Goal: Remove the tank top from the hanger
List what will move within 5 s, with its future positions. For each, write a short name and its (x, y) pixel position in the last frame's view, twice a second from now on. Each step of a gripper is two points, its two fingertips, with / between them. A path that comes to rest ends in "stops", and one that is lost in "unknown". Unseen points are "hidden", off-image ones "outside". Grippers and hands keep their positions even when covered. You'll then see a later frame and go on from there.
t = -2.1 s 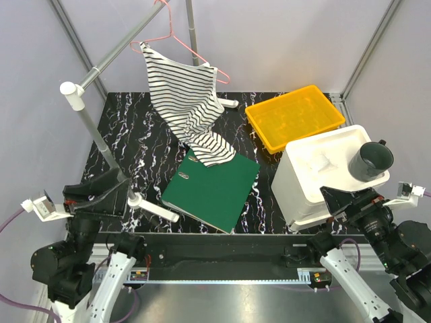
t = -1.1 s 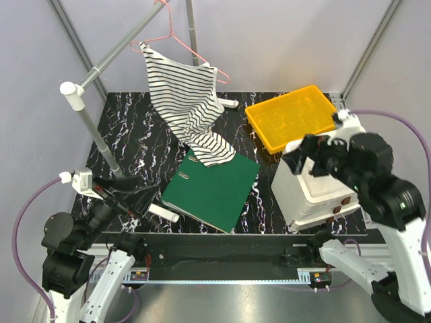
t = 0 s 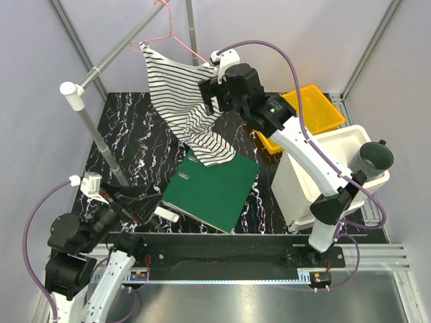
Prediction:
black-and-white striped tank top: (187, 104) (187, 104) (188, 105) (191, 104) (188, 103) (188, 95) (198, 107) (213, 125) (212, 133) stops
pink wire hanger: (176, 48) (176, 48) (175, 48) (175, 48) (175, 45) (176, 33) (202, 62) (221, 94) (218, 107) (215, 107) (213, 101)
robot's left gripper: (147, 185)/(163, 193) (146, 185)/(162, 193) (146, 186)/(162, 194) (147, 186)/(163, 193) (149, 187)/(164, 195) (164, 182)/(174, 187) (173, 157)/(179, 160) (209, 119)/(220, 120) (222, 104)/(235, 102) (231, 99)/(231, 99) (229, 99)/(229, 99)
robot's right gripper: (206, 100)/(230, 89) (203, 91)/(220, 72) (203, 78)/(210, 69) (204, 75)/(204, 75) (198, 72)/(198, 72) (197, 57)/(197, 57) (228, 96)/(228, 96) (248, 127)/(248, 127) (245, 135)/(245, 135) (235, 152)/(249, 144) (237, 145)/(244, 141)

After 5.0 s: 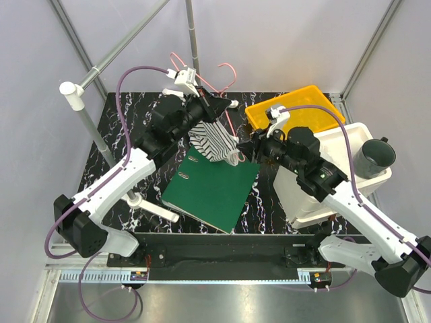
black-and-white striped tank top: (211, 133) (211, 133) (211, 133) (209, 133) (209, 133) (209, 133) (210, 133) (213, 141) (211, 143) (209, 143) (208, 141)
pink wire hanger: (213, 101) (213, 101) (212, 100) (209, 100) (210, 100) (211, 100) (211, 100) (205, 107) (195, 112) (194, 113) (206, 105)
robot's left gripper: (229, 99)/(229, 99) (229, 100)/(229, 100) (227, 99)/(227, 99) (226, 100)/(226, 100) (227, 101)/(227, 101) (227, 101)/(228, 102) (228, 102)/(228, 102) (221, 103)/(222, 103) (209, 102)/(210, 102) (205, 105)/(206, 105) (224, 98)/(225, 98)
robot's right gripper: (237, 145)/(244, 141) (239, 144)/(239, 144) (245, 154)/(245, 154) (242, 163)/(250, 158) (234, 146)/(240, 143) (234, 142)/(238, 140) (236, 140)/(236, 140) (244, 168)/(244, 168) (244, 166)/(244, 166) (235, 147)/(235, 147) (243, 158)/(256, 153)

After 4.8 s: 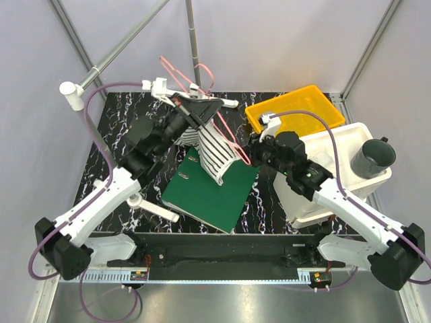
black-and-white striped tank top: (209, 142) (206, 140) (208, 141) (213, 141) (221, 135) (224, 132) (223, 134) (220, 129) (203, 117) (200, 117) (189, 119)
pink wire hanger: (206, 107) (206, 102) (215, 103) (231, 106) (241, 105) (245, 103) (243, 106) (249, 112) (261, 132) (269, 128) (226, 94)
robot's left gripper: (221, 100)/(222, 100) (224, 100)/(224, 100) (231, 103)/(231, 103) (236, 106)/(239, 106) (204, 107)/(221, 119) (198, 110)/(219, 121) (211, 116)/(229, 130) (221, 119)/(221, 119) (190, 95)/(190, 95) (182, 94)/(182, 94) (171, 102)/(171, 102)
robot's right gripper: (237, 150)/(240, 149) (246, 163)/(265, 152) (229, 156)/(238, 150) (237, 152)/(237, 152) (244, 148)/(244, 148) (247, 147)/(247, 147) (246, 152)/(246, 152) (254, 159)/(254, 159) (266, 179)/(266, 179) (280, 177)/(280, 177) (266, 145)/(266, 145)

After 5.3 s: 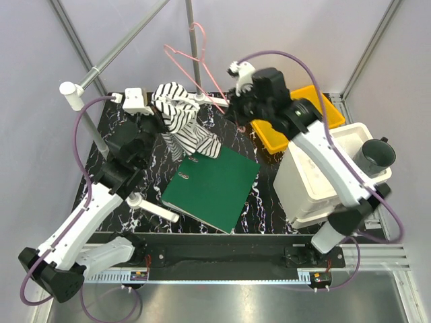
black-and-white striped tank top: (183, 121) (181, 126) (180, 127) (182, 128) (188, 131) (201, 134) (215, 136) (216, 138) (222, 127) (247, 104) (269, 94)
pink wire hanger: (202, 75) (165, 41) (149, 52) (161, 53) (171, 52) (160, 57) (168, 56) stops
robot's left gripper: (161, 102)/(161, 102) (161, 103)/(161, 103) (159, 105)/(159, 105) (157, 107)/(157, 107) (176, 111)/(177, 111) (200, 110)/(200, 110) (214, 108)/(214, 108) (217, 107)/(217, 107) (217, 107)/(219, 108) (196, 104)/(210, 106) (193, 105)/(208, 111)
robot's right gripper: (226, 116)/(226, 116) (190, 86)/(190, 86) (175, 94)/(175, 94) (174, 108)/(186, 102) (212, 118)/(233, 108) (228, 157)/(245, 143) (214, 158)/(230, 144) (202, 146)/(216, 135) (218, 129)/(218, 129) (269, 96)/(269, 96) (281, 72)/(281, 72)

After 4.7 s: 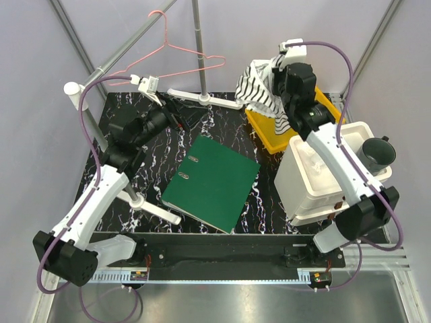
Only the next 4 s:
black-and-white striped tank top: (266, 91) (272, 96) (279, 103) (285, 114) (287, 115) stops
robot's left gripper: (192, 104)/(207, 109) (196, 105)/(209, 113) (197, 105)/(210, 113) (197, 105)/(210, 114) (200, 105)/(212, 114) (223, 119)/(233, 131) (205, 159)/(213, 168) (199, 185)/(205, 192) unknown
robot's right gripper: (280, 75)/(280, 75) (289, 78)/(289, 78) (297, 86)/(297, 86) (298, 86)/(310, 86) (290, 86)/(314, 88) (245, 119)/(269, 118) (221, 168)/(241, 166) (238, 183)/(250, 182) unknown

